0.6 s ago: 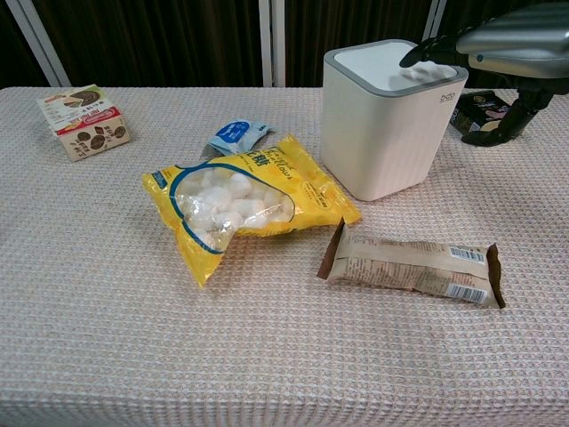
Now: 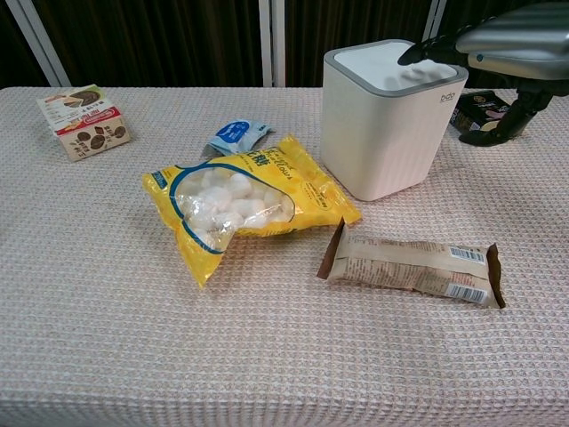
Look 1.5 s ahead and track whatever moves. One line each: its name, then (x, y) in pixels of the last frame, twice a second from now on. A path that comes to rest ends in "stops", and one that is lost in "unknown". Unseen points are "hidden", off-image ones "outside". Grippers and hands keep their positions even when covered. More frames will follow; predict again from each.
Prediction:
small white bin with flip lid: (389, 117) (389, 117) (388, 110) (386, 103)

